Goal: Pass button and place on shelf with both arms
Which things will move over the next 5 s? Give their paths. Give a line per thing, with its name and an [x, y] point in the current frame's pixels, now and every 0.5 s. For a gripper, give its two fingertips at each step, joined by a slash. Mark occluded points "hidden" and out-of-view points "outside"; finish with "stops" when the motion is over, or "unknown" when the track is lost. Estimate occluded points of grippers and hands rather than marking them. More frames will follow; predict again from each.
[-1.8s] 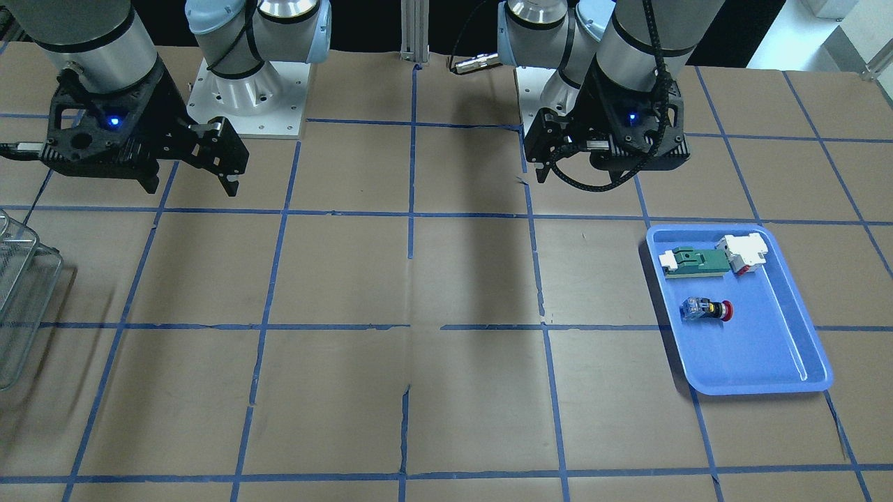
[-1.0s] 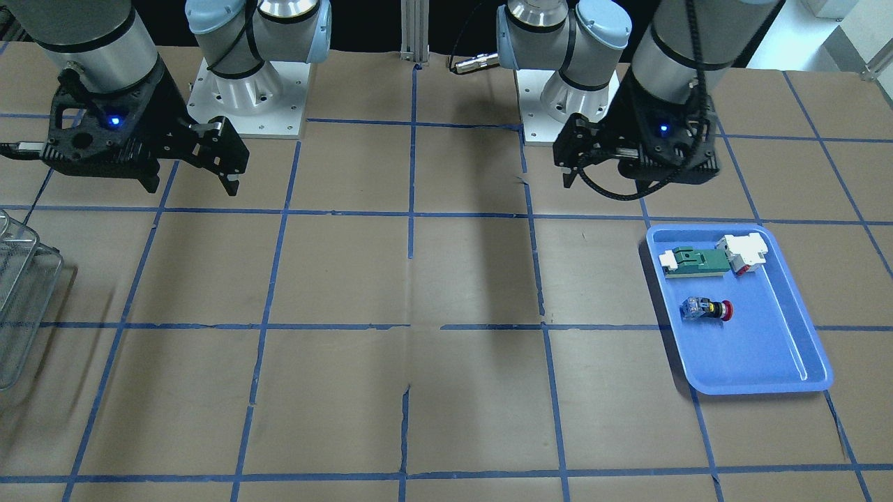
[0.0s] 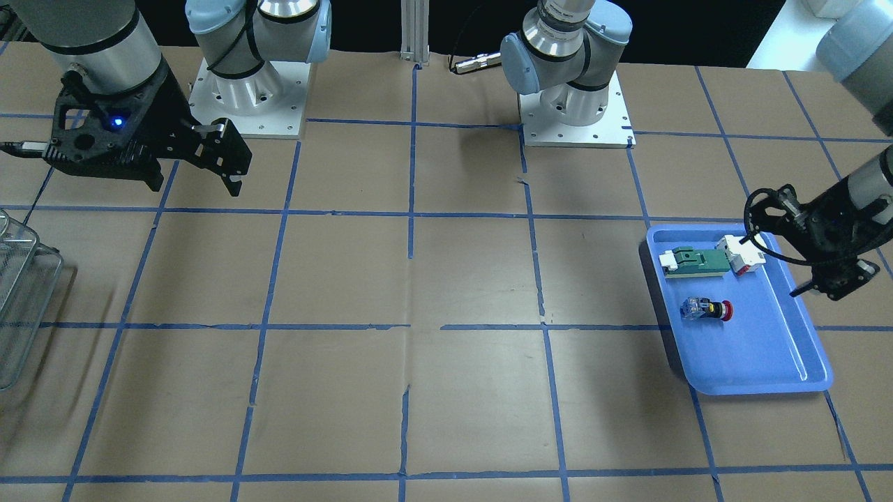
red-capped push button: [707, 308] [707, 308] [707, 308] [707, 308] [707, 308] [714, 307] [718, 303] [686, 276] [653, 249] [565, 220] [467, 191]
robot's left gripper: [792, 298]/[747, 250] [771, 326]/[746, 279] [732, 330]/[720, 284] [729, 333]/[718, 289] [723, 332]/[713, 291] [722, 325]/[717, 305] [733, 319]/[728, 299] [722, 301]/[718, 280] [669, 273]/[667, 249] [561, 245]/[556, 218] [473, 214]/[468, 187]
robot's right gripper: [234, 190]/[162, 185] [234, 190]/[163, 185] [234, 191]/[162, 186] [234, 191]/[163, 186] [234, 191]/[163, 186] [233, 192]/[162, 187] [227, 200]/[153, 195] [257, 193]/[186, 196] [273, 180]/[201, 195] [292, 146]/[222, 187] [302, 132]/[251, 191]

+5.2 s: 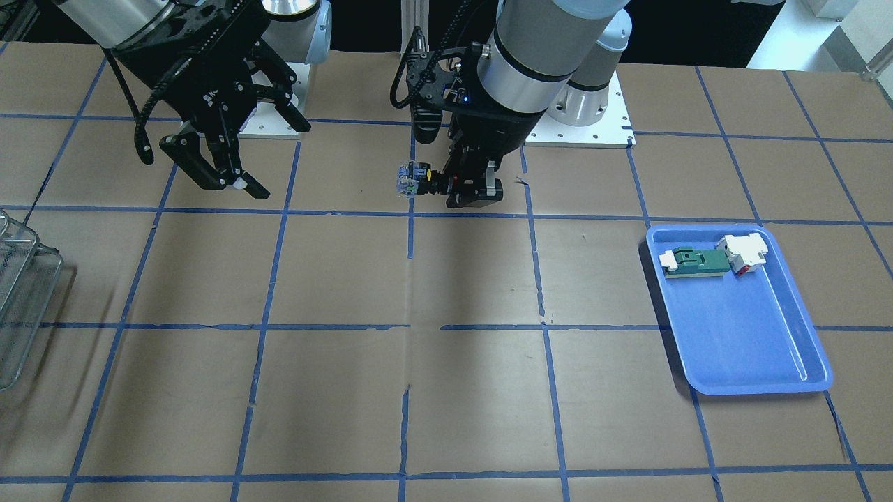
red-capped push button: [430, 180] [412, 164] [394, 147] [375, 123] [357, 98] [348, 85] [348, 81] [349, 78] [338, 89] [326, 100] hidden
robot's left gripper: [454, 204]/[450, 177] [429, 188]/[426, 161] [413, 170]/[410, 144] [382, 137]/[381, 112] [374, 120]/[373, 95] [374, 113]/[374, 88] [375, 110]/[375, 86] [377, 107]/[377, 81] [394, 110]/[390, 57] [491, 127]/[457, 77] [576, 161]/[517, 120]
robot's right gripper: [305, 131]/[265, 192] [311, 96]/[295, 154] [306, 80]/[296, 139] [322, 74]/[312, 134] [328, 63]/[318, 122] [336, 54]/[327, 113] [340, 54]/[333, 99] [343, 67]/[340, 88] [341, 69]/[339, 89] [278, 116]/[271, 137] [98, 198]/[79, 219]

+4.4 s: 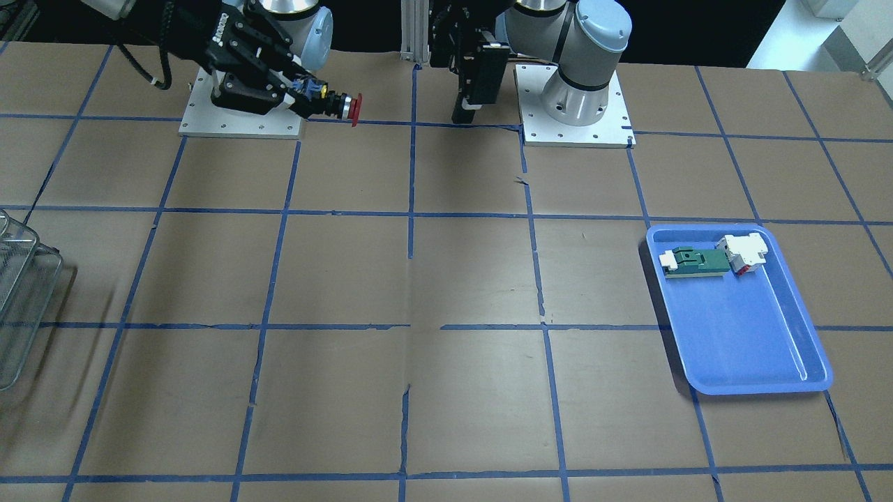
robot's left gripper: [459, 122]/[438, 70] [562, 150]/[507, 106] [582, 186]/[520, 150] [585, 196]/[523, 163] [640, 206]/[570, 185] [671, 200]/[599, 185] [672, 178]/[601, 170] stops
robot's right gripper: [313, 92]/[309, 113] [151, 175]/[136, 196] outside outside outside outside outside [109, 202]/[34, 238] [207, 200]/[130, 219] [227, 205]/[149, 208] [241, 206]/[164, 202]

